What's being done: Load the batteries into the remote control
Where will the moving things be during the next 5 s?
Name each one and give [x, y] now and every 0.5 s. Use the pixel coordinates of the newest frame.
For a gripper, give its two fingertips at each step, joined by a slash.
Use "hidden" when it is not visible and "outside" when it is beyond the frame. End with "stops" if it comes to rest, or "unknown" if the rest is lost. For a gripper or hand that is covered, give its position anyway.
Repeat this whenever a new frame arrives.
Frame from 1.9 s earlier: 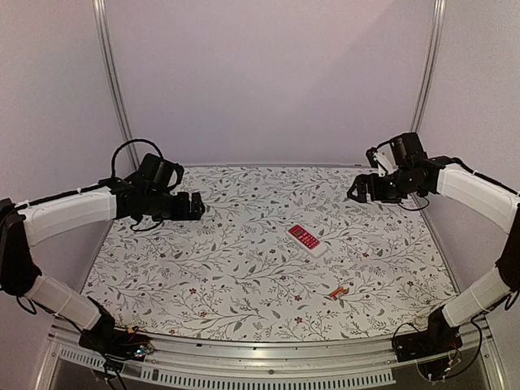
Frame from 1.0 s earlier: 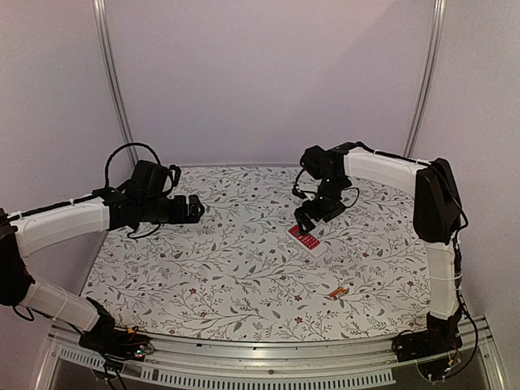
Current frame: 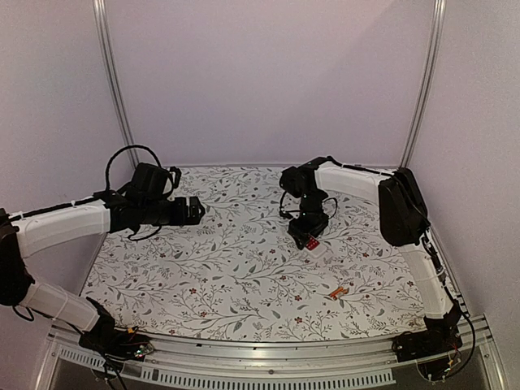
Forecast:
red and white remote control: [306, 241] [284, 181] [263, 140] [247, 134] [243, 140] [243, 144] [238, 153] [250, 167] [262, 180] [267, 183] [280, 191]
white battery cover: hidden hidden hidden hidden hidden hidden [237, 180] [246, 189] [253, 202] [254, 203] [264, 208]
robot's left gripper: [175, 213]/[204, 212] [178, 193]/[203, 190] [212, 180]/[222, 190] [251, 169]/[256, 183] [255, 161]/[257, 169] [249, 158]/[253, 163] [237, 166]/[250, 171] [242, 181]/[259, 188] [253, 188]/[270, 201] [251, 190]/[266, 207] [240, 183]/[267, 215]
robot's right gripper: [301, 248]/[314, 238] [279, 216]/[291, 211] [260, 142]/[265, 143] [243, 138]/[244, 140] [240, 145]/[241, 146] [241, 146]/[243, 146] [252, 143]/[267, 146] [258, 158]/[278, 160] [261, 162]/[274, 165] [264, 175]/[270, 176] [279, 182]/[282, 184]

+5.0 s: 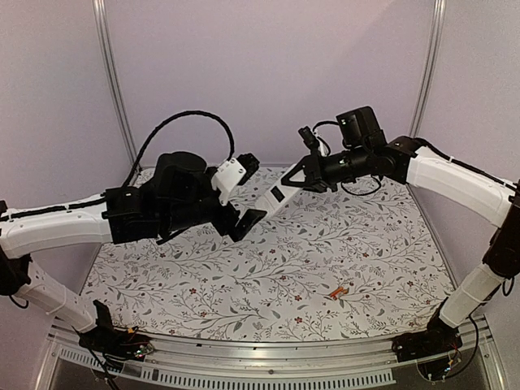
red and white remote control: [281, 192] [289, 180] [286, 178] [284, 178] [284, 177] [288, 177] [305, 183] [317, 196] [328, 207] [332, 210] [344, 215]
white battery cover: [265, 208] [269, 191] [264, 188] [261, 188] [261, 188] [257, 188] [252, 201] [245, 239] [252, 265] [246, 268] [247, 268]
robot's left gripper: [237, 182]/[264, 213] [235, 195]/[254, 198] [255, 193]/[267, 190] [259, 190]/[268, 186] [258, 189]/[266, 186] [258, 190]/[263, 188] [256, 193]/[257, 192] [248, 234]/[250, 234] [257, 262]/[258, 262] [247, 265]/[255, 263] [236, 246]/[249, 246]
robot's right gripper: [284, 181]/[287, 183] [296, 170]/[298, 172] [291, 168]/[293, 170] [289, 169]/[290, 171] [290, 169]/[292, 171] [293, 169]/[295, 171] [310, 175]/[313, 177] [321, 189]/[324, 191] [331, 200]/[334, 202] [334, 201]/[336, 203] [346, 206]/[349, 207]

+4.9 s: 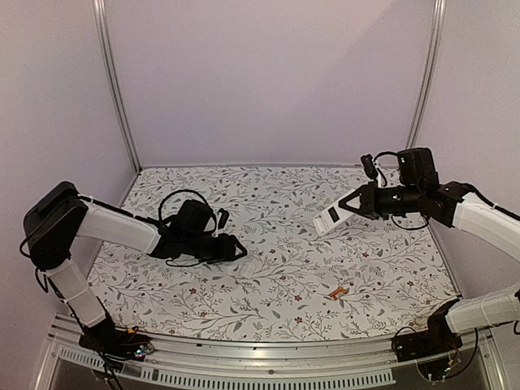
red and white remote control: [338, 212] [361, 223] [374, 229] [381, 232] [382, 232] [379, 232] [368, 234] [355, 237] [347, 246] [329, 250] [314, 251]
orange battery: [336, 292] [336, 292] hidden hidden hidden hidden hidden hidden [257, 271] stops
orange battery: [341, 293] [341, 293] hidden hidden hidden hidden hidden hidden [261, 273] stops
robot's left gripper: [232, 255]/[246, 253] [284, 248]/[294, 256] [332, 282]/[341, 297] [331, 286]/[340, 300] [335, 289]/[339, 297] [314, 289]/[317, 294] [260, 272]/[264, 276] [253, 270]/[260, 277] [246, 264]/[261, 277] [277, 247]/[290, 259] [299, 256]/[302, 261]
robot's right gripper: [341, 204]/[344, 205] [364, 216]/[367, 217] [381, 225]/[384, 227] [386, 224]/[388, 226] [386, 224]/[389, 226] [384, 225]/[387, 227] [374, 224]/[376, 226] [359, 228]/[361, 231] [350, 237]/[352, 239] [327, 242]/[328, 243] [313, 240]/[314, 240]

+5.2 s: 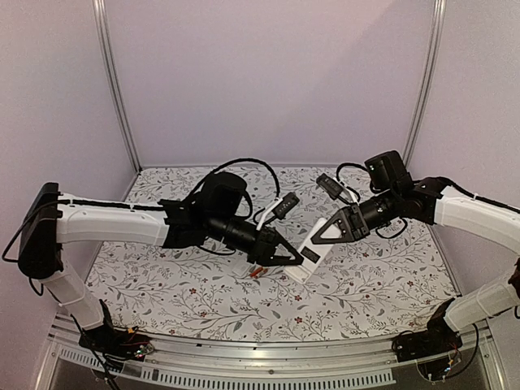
red and white remote control: [313, 251] [306, 262] [298, 277] [296, 281] [313, 255] [328, 237] [336, 235] stops
robot's left gripper: [300, 258]/[301, 260] [291, 269]/[292, 271] [285, 280]/[285, 282] [283, 281]/[283, 288] [247, 233]/[257, 244] [242, 253]/[250, 258] [254, 266]/[260, 271] [253, 269]/[258, 274] [251, 272]/[255, 276] [251, 271]/[253, 272] [226, 242]/[228, 242]
robot's right gripper: [313, 241]/[313, 241] [316, 246]/[316, 246] [317, 273]/[317, 271] [315, 277]/[315, 276] [325, 252]/[326, 251] [345, 242]/[347, 241] [350, 240]/[352, 239] [350, 239]/[352, 238] [350, 239]/[352, 239] stops

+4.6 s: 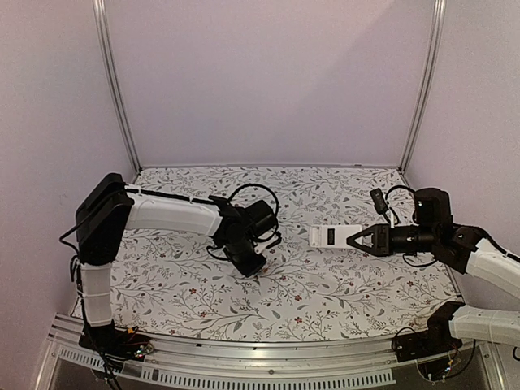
robot's left gripper: [251, 269]/[253, 271] [217, 244]/[219, 244] [206, 273]/[208, 272] [207, 281]/[214, 276] [205, 254]/[227, 248] [218, 230]/[232, 257] [210, 255]/[208, 281] [210, 262]/[206, 284] [213, 263]/[211, 275] [213, 264]/[212, 271] [220, 252]/[220, 254]

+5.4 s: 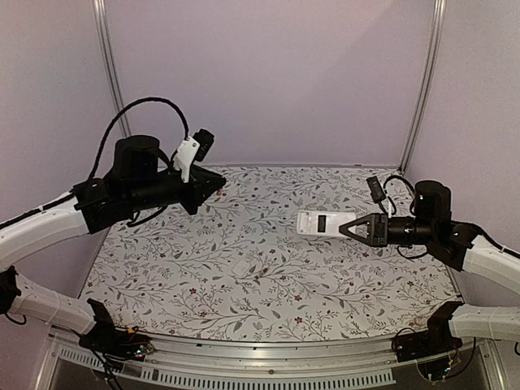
red and white remote control: [327, 223] [302, 223] [299, 219] [299, 217] [299, 216] [299, 216] [299, 216] [299, 216] [300, 211] [298, 213] [295, 217]
orange battery: [219, 189] [261, 207] [270, 209] [273, 213] [274, 215] [273, 215] [273, 213] [273, 214] [271, 208] [269, 209] [267, 213]
robot's left gripper: [223, 181]/[225, 183] [261, 195]/[264, 196] [270, 197]/[272, 198] [273, 202]/[276, 203] [273, 205]/[276, 206] [268, 204]/[275, 206] [263, 203]/[281, 209] [238, 180]/[264, 213] [253, 202]/[266, 248] [260, 199]/[271, 243] [262, 194]/[269, 239]
robot's right gripper: [341, 230]/[342, 230] [318, 228]/[318, 229] [315, 224]/[316, 225] [315, 222]/[316, 223] [315, 221]/[316, 222] [315, 221]/[316, 222] [315, 221]/[316, 222] [315, 221]/[316, 223] [315, 216]/[315, 219] [313, 217]/[313, 220] [311, 221]/[311, 224]

